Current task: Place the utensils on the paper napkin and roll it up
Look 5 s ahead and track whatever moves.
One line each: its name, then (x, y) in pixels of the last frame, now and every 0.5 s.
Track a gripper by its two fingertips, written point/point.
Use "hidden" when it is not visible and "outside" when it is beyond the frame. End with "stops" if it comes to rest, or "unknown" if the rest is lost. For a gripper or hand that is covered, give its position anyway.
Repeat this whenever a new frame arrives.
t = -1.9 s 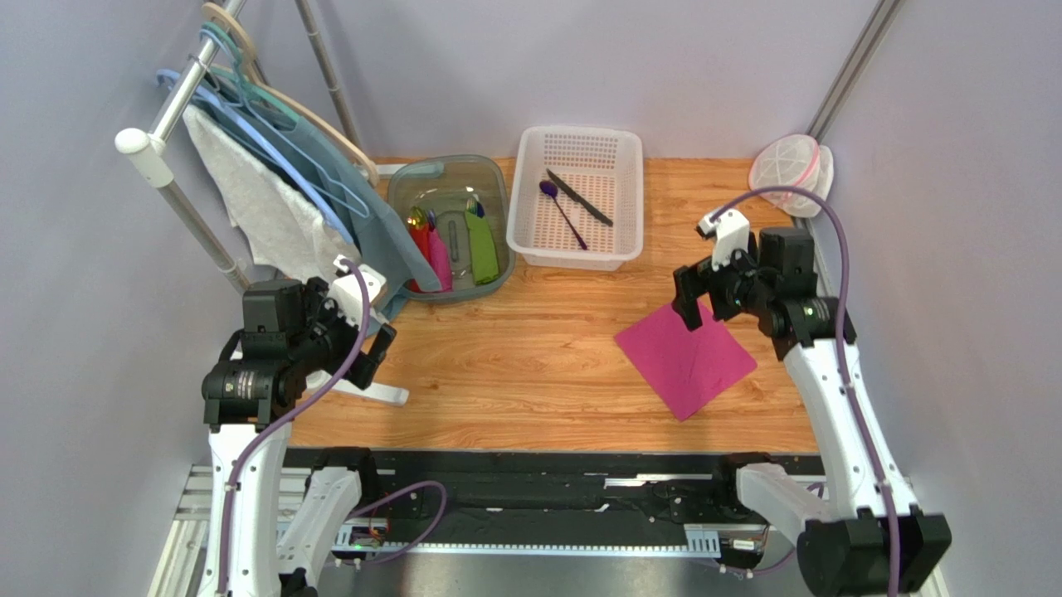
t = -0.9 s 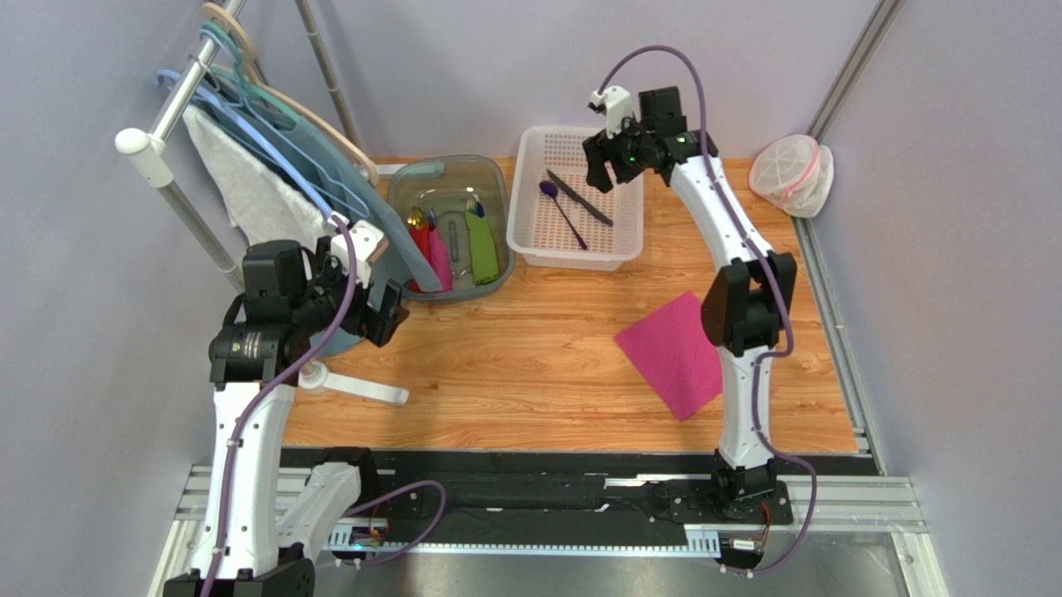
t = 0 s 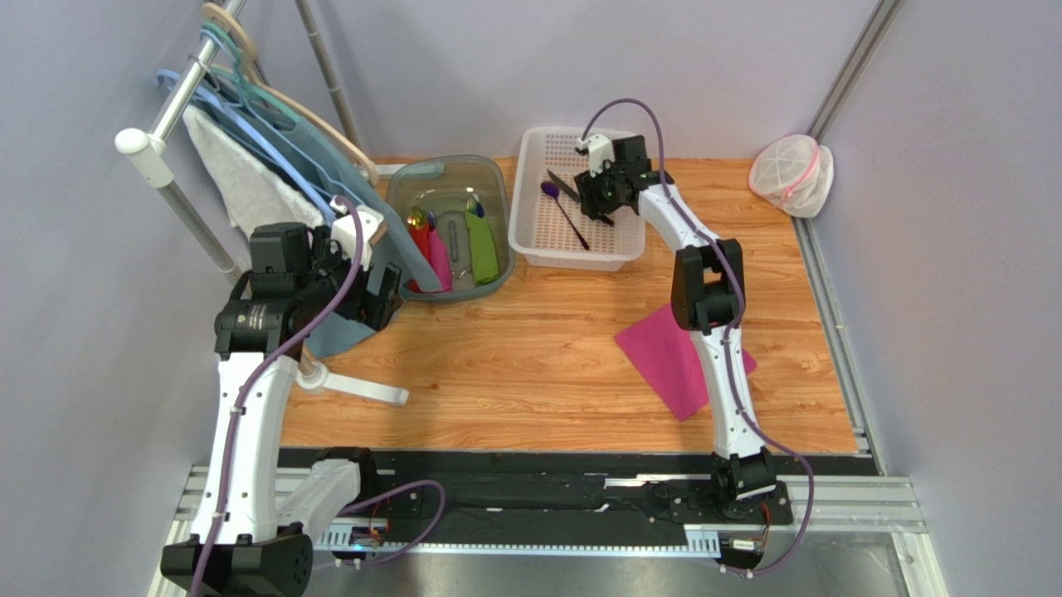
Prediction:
black knife: (581, 197) (581, 202) (582, 205) (583, 205) (595, 187) (645, 198) (690, 261) (698, 323) (692, 334) (692, 336) (696, 327)
robot's left gripper: (357, 276)/(400, 300) (352, 267)/(397, 290) (351, 268)/(396, 291) (350, 263)/(396, 285) (350, 261)/(395, 283) (349, 257)/(395, 281) (379, 263)/(421, 292) (416, 272)/(452, 306) (415, 269)/(453, 300) stops
robot's right gripper: (586, 211)/(602, 202) (592, 219)/(601, 212) (596, 225)/(604, 219) (599, 224)/(602, 221) (605, 211)/(608, 209) (630, 201)/(635, 200) (700, 277)/(706, 277) (697, 344)/(703, 345) (688, 355)/(693, 356) (688, 355)/(693, 356) (695, 343)/(701, 344)

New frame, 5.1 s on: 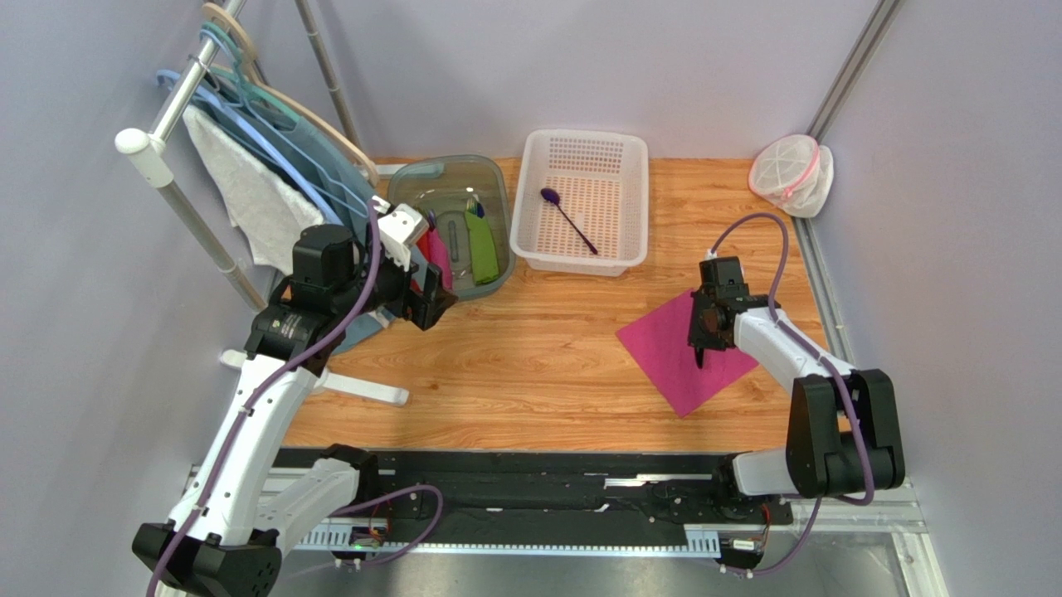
black knife: (697, 325) (695, 325) (694, 328) (683, 325) (666, 322) stops
pink paper napkin: (687, 353) (687, 353) (687, 353) (683, 345) (664, 342) stops
robot's right gripper: (696, 343)/(701, 344) (693, 346)/(700, 347) (681, 333)/(706, 336) (678, 333)/(692, 336) (659, 330)/(674, 332) (659, 320)/(672, 322) (665, 324)/(675, 325) (666, 323)/(673, 324) (669, 320)/(669, 320) (672, 306)/(672, 306) (669, 322)/(670, 322)

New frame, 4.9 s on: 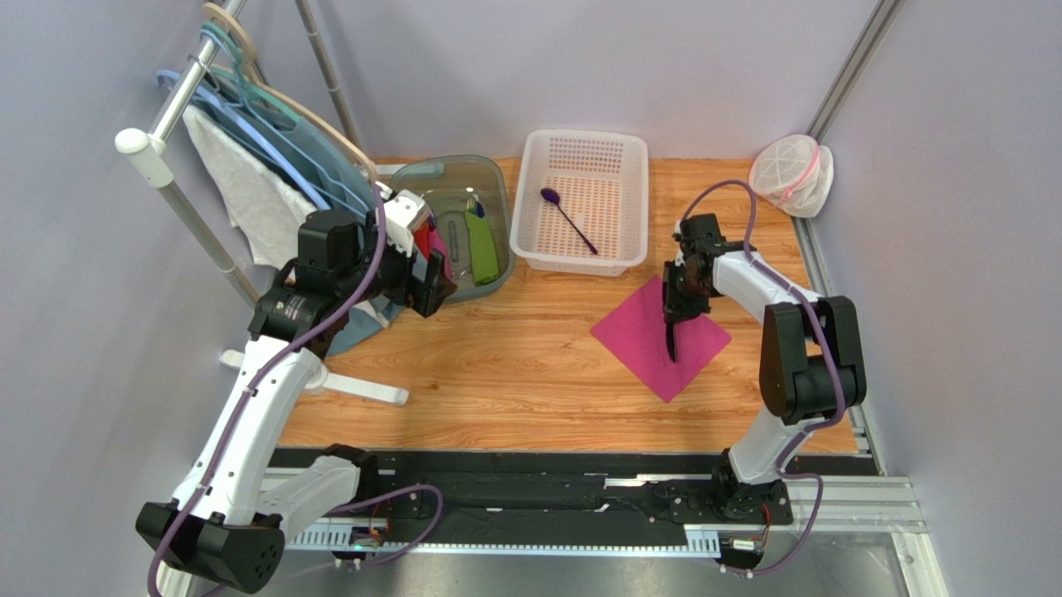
purple spoon: (568, 221) (568, 221) (568, 221) (568, 221) (568, 221) (566, 221) (567, 221) (580, 181) (592, 188) (596, 284) (582, 339)
robot's left gripper: (417, 259)/(456, 285) (420, 261)/(459, 286) (420, 256)/(459, 280) (419, 247)/(458, 273) (415, 246)/(455, 272) (415, 243)/(454, 269) (409, 241)/(449, 269) (416, 241)/(455, 269) (457, 225)/(490, 262) (490, 229)/(503, 286) (525, 269)/(526, 316)
robot's right gripper: (670, 320)/(670, 320) (668, 324)/(669, 324) (658, 299)/(673, 301) (610, 172)/(637, 170) (574, 223)/(590, 217) (575, 233)/(585, 228) (579, 233)/(579, 233) (590, 207)/(590, 207) (607, 192)/(607, 192) (615, 306)/(615, 306) (604, 356)/(604, 356)

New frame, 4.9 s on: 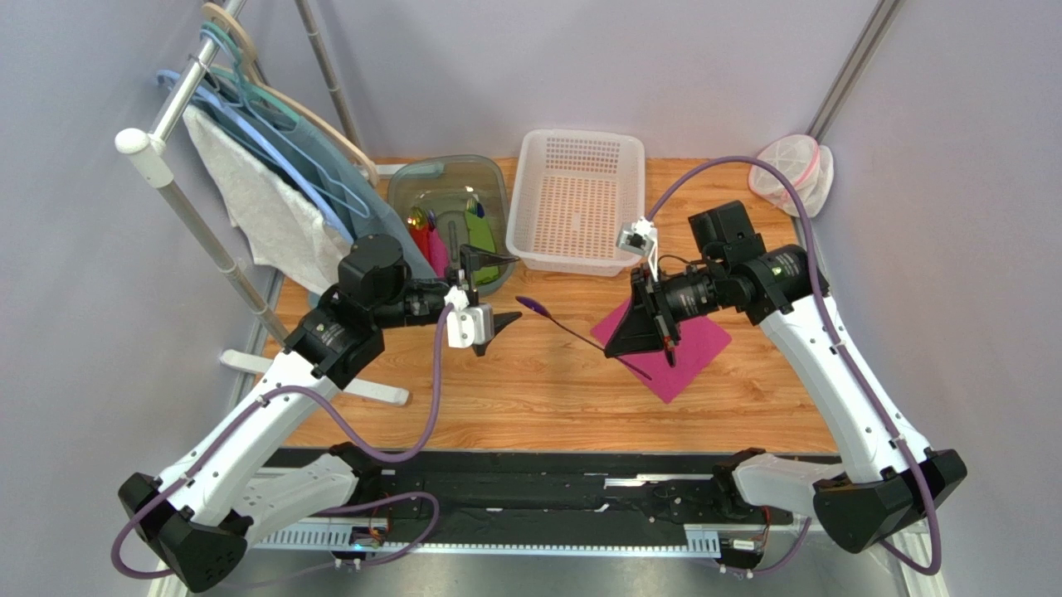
purple spoon: (582, 337) (583, 349) (601, 338) (600, 353) (599, 358) (599, 358) (601, 357) (642, 335) (659, 314) stops
robot's left gripper: (520, 261)/(522, 314) (532, 309)/(532, 310) (531, 321)/(531, 321) (533, 360)/(533, 360) (536, 367)/(536, 367) (537, 367)/(537, 367) (538, 365)/(538, 365) (515, 331)/(539, 334) (450, 226)/(488, 245) (446, 242)/(486, 259) (446, 246)/(486, 265)
robot's right gripper: (606, 352)/(606, 352) (602, 364)/(602, 364) (615, 338)/(629, 304) (608, 363)/(612, 328) (585, 368)/(585, 350) (582, 370)/(582, 357) (582, 362)/(582, 356) (598, 357)/(598, 357) (667, 307)/(667, 307) (656, 313)/(656, 313) (656, 308)/(656, 308)

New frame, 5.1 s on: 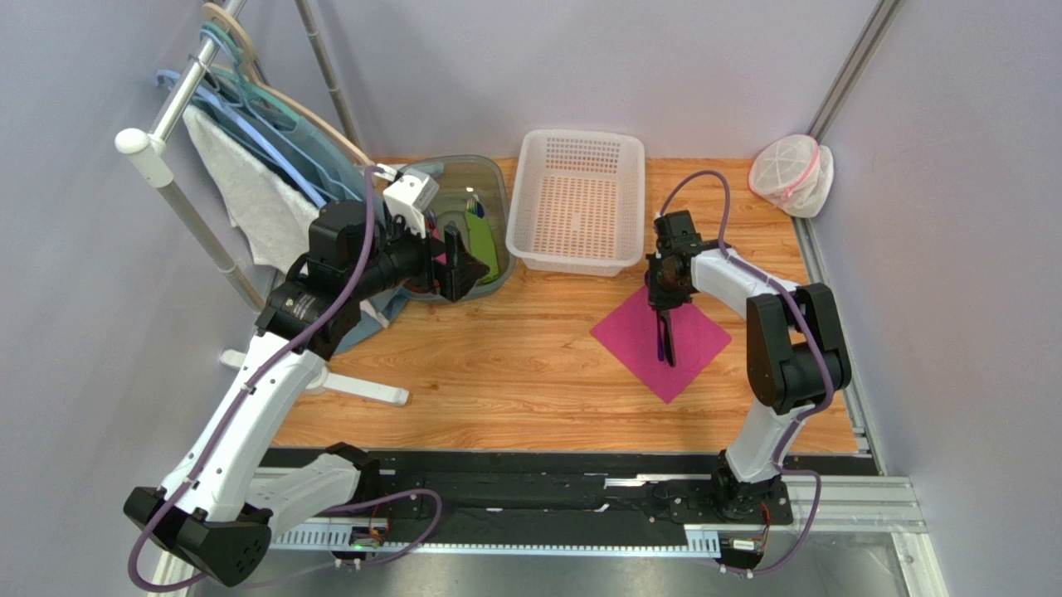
black knife: (667, 318) (667, 318) (667, 318) (667, 318) (667, 318) (667, 318) (667, 318) (664, 320) (652, 325) stops
purple spoon: (657, 313) (657, 314) (657, 318) (657, 318) (657, 318) (657, 318) (657, 318) (654, 320) (642, 324) stops
robot's left gripper: (449, 247)/(488, 266) (451, 248)/(490, 267) (454, 249)/(492, 269) (525, 302)/(537, 351) (645, 359)/(641, 383) (643, 319)/(643, 336) (624, 342)/(625, 355) (612, 349)/(612, 359) (601, 358)/(600, 367) (616, 342)/(616, 351) (607, 356)/(606, 365)
robot's right gripper: (657, 307)/(657, 307) (658, 308)/(660, 308) (656, 310)/(664, 310) (674, 284)/(695, 287) (706, 312)/(711, 315) (706, 324)/(711, 327) stops

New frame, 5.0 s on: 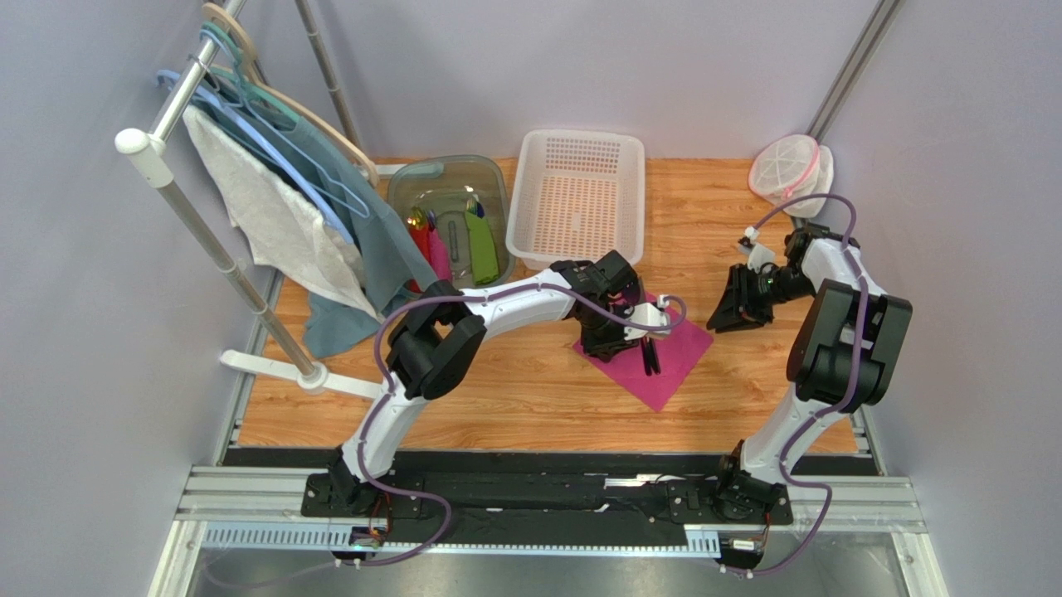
black knife: (649, 327) (614, 345) (601, 345) stops
purple spoon: (640, 325) (606, 345) (591, 343) (591, 343) (591, 343) (591, 343) (591, 343) (587, 347) hidden hidden hidden
pink paper napkin: (645, 345) (613, 363) (593, 365) (592, 365) (592, 365) (592, 365) (592, 365) (592, 363) (592, 357) stops
robot's left gripper: (609, 355)/(608, 363) (572, 375)/(571, 384) (555, 366)/(554, 374) (572, 367)/(567, 395) (582, 411)/(575, 434) (591, 426)/(584, 441) (598, 431)/(598, 431) (611, 406)/(611, 406) (607, 375)/(607, 375) (605, 368)/(605, 368) (602, 356)/(603, 374)
robot's right gripper: (710, 326)/(716, 329) (704, 334)/(710, 337) (675, 341)/(680, 343) (660, 340)/(663, 342) (647, 348)/(650, 350) (646, 346)/(649, 348) (646, 346)/(649, 348) (646, 345)/(649, 347) (638, 354)/(640, 356) (620, 375)/(622, 376) (614, 380)/(617, 382)

